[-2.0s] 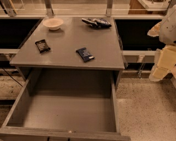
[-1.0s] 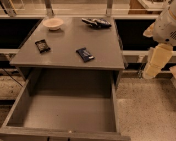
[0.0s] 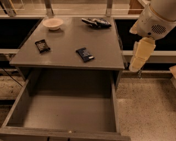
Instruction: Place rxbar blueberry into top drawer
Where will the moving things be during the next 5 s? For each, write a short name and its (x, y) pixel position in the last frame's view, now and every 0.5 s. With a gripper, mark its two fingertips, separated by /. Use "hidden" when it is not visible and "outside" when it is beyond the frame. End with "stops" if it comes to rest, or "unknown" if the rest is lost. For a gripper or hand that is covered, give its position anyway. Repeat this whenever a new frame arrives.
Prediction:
robot gripper: (133, 70)/(131, 32) (128, 69)/(128, 34) (124, 67)/(125, 34) (120, 65)/(123, 34) (115, 61)/(117, 31) (109, 57)/(111, 28) (102, 56)/(105, 28) (97, 57)/(99, 30) (94, 57)/(97, 31) (92, 57)/(95, 32) (90, 59)/(94, 36)

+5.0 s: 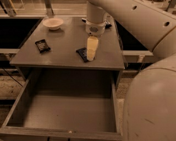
robot gripper: (90, 59)/(94, 36) (88, 61)/(92, 38) (86, 61)/(90, 39) (85, 62)/(89, 41) (85, 62)/(89, 41) (85, 62)/(89, 41) (85, 61)/(89, 42) (84, 62)/(88, 42) (84, 62)/(88, 42) (84, 63)/(87, 43) (85, 64)/(87, 45)

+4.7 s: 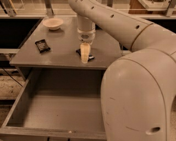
dark blue rxbar blueberry bar: (85, 55) (85, 55) (85, 55) (85, 55) (85, 55) (85, 54) (85, 53) (86, 51) (86, 49) (87, 44) (93, 43)
robot gripper: (85, 62)/(87, 44) (85, 64)/(87, 46) (85, 65)/(87, 47) (85, 64)/(87, 49) (85, 64)/(87, 49) (85, 62)/(87, 49) (86, 58)/(87, 49) (87, 55)/(88, 49) (87, 53)/(88, 46) (89, 49)/(89, 42) (95, 49)/(96, 41)

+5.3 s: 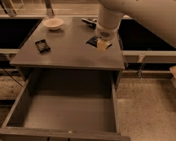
dark blue rxbar blueberry bar: (99, 43) (102, 46) (105, 49) (106, 54) (105, 62) (105, 64) (104, 69) (100, 76) (96, 84) (95, 85) (91, 89)
robot gripper: (101, 50)/(102, 41) (104, 53)/(105, 44) (108, 57)/(109, 47) (110, 61)/(111, 52) (110, 70)/(110, 59) (109, 72)/(109, 60) (108, 77)/(108, 65) (105, 85)/(104, 72) (101, 93)/(100, 79) (100, 94)/(98, 80) (96, 98)/(94, 85)

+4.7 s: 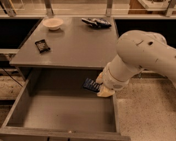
dark blue rxbar blueberry bar: (94, 86) (89, 91) (87, 94) (85, 97) (84, 100) (82, 102) (81, 104) (81, 107) (82, 110) (81, 112) (81, 113)
robot gripper: (99, 95)/(97, 81) (95, 99)/(93, 86) (92, 102)/(91, 90) (91, 105)/(89, 93) (89, 107)/(88, 96) (88, 109)/(86, 98) (86, 111)/(84, 100) (86, 114)/(85, 103) (86, 116)/(85, 106) (86, 118)/(84, 108) (86, 118)/(84, 108)

